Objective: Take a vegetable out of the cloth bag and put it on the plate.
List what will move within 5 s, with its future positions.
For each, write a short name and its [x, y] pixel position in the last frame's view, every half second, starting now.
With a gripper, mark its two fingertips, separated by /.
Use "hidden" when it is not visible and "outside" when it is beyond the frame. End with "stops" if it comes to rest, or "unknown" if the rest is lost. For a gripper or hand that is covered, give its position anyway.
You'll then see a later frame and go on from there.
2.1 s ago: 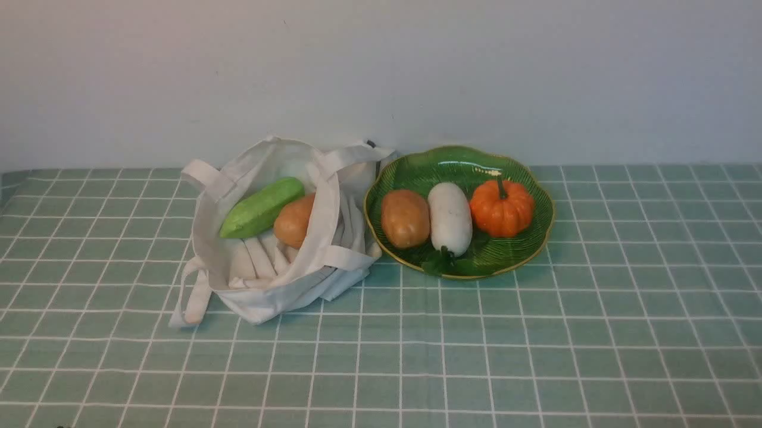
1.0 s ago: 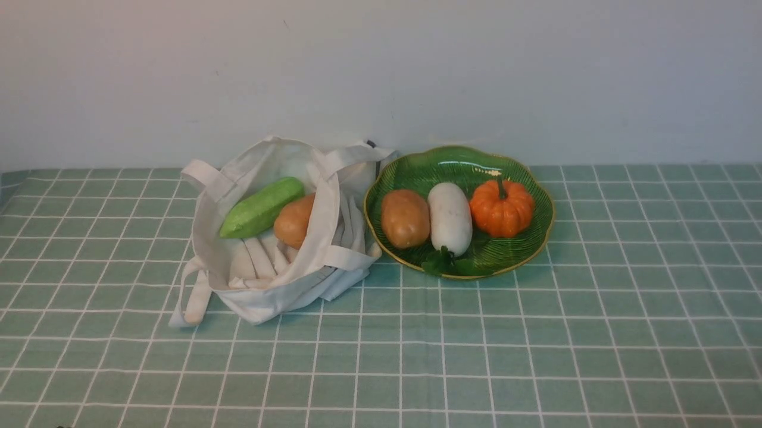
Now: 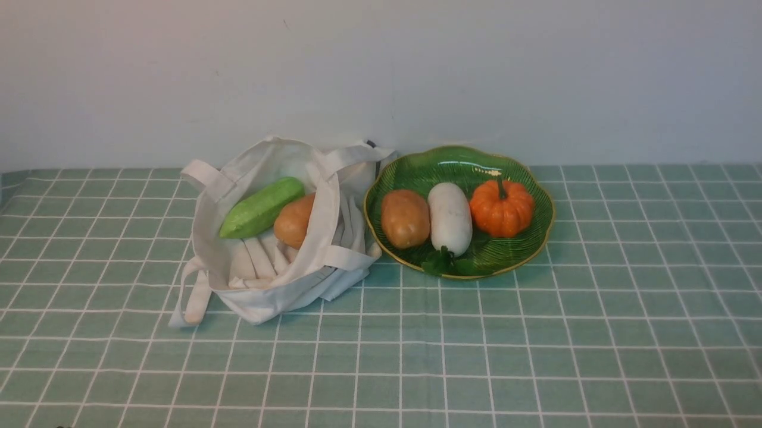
brown potato: [302, 221] [302, 221] [302, 221] [303, 221] [303, 223] [303, 222] [286, 204] [276, 186] [351, 181] [426, 176] [470, 191]
robot's left gripper: outside outside [145, 365]/[145, 365] [201, 275]/[201, 275] [269, 202]/[288, 204] [280, 212]/[319, 220] [288, 231]/[322, 238] [253, 198]/[289, 209] [236, 192]/[280, 199] [420, 184]/[461, 183] [462, 205]/[499, 200]

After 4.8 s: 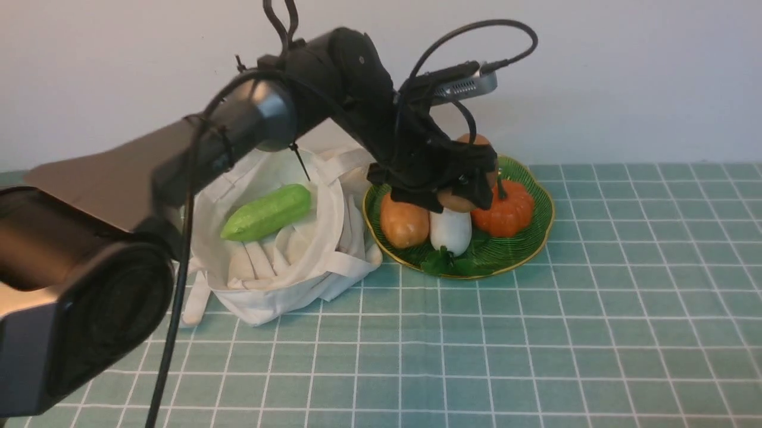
brown potato: [466, 174] [475, 210] [493, 241] stops
robot's left gripper: [459, 196]/[497, 191] [454, 208]/[504, 202] [445, 169]/[483, 164] [468, 137]/[468, 137] [316, 230]/[316, 230] [230, 354]/[230, 354] [215, 378]/[215, 378] [184, 403]/[184, 403] outside stops

